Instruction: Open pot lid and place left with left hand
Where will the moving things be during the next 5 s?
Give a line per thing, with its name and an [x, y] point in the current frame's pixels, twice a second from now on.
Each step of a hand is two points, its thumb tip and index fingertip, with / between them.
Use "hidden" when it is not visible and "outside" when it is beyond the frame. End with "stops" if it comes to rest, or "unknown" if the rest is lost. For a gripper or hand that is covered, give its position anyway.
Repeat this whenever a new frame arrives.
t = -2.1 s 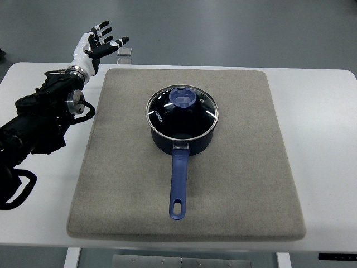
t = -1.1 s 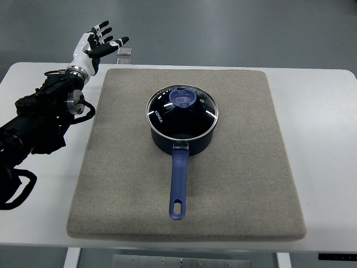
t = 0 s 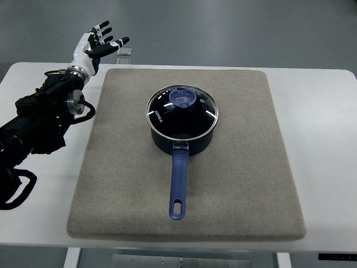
white and black robot hand: [128, 39]/[108, 22] [134, 37]/[113, 18] [142, 35]/[122, 12] [159, 33]/[151, 0] [166, 56]/[195, 8] [167, 80]/[210, 47] [160, 94]/[211, 78] [155, 98]/[205, 90] [153, 104]/[200, 98] [158, 98]/[203, 91] [166, 90]/[207, 82]

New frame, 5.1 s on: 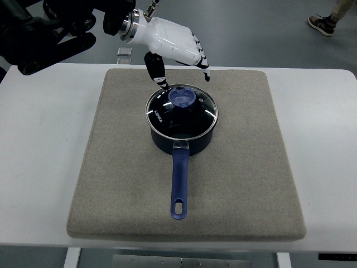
white and black robot hand: [167, 89]/[208, 80] [160, 93]/[207, 92] [153, 103]/[199, 100] [155, 100]/[202, 97] [155, 103]/[202, 99] [159, 105]/[207, 100] [159, 100]/[208, 94] [158, 94]/[209, 89] [157, 98]/[206, 94] [150, 102]/[196, 96] [157, 101]/[205, 99]

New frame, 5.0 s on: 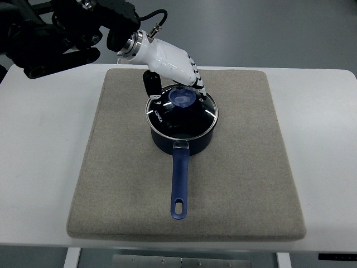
glass lid with blue knob: [182, 112] [182, 112] [182, 112] [178, 111] [174, 108] [180, 101] [171, 76] [140, 86] [110, 96] [106, 112] [118, 117]
white and black robot hand: [157, 100]/[205, 99] [156, 102]/[203, 100] [157, 102]/[202, 101] [158, 102]/[197, 100] [160, 102]/[191, 97] [167, 96]/[197, 90] [163, 75]/[182, 68] [134, 85]/[151, 78] [104, 96]/[120, 88] [100, 112]/[116, 105] [112, 116]/[128, 109]

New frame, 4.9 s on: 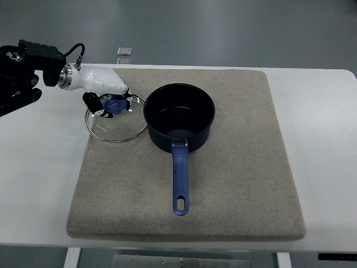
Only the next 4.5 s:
white and black robot hand: [112, 116]/[127, 109] [115, 116]/[132, 108] [112, 117]/[142, 102] [119, 99]/[149, 75] [132, 60]/[142, 32] [131, 18]/[108, 0] [99, 9]/[81, 0] [67, 1]/[53, 0] [91, 10]/[75, 7] [112, 20]/[95, 15]

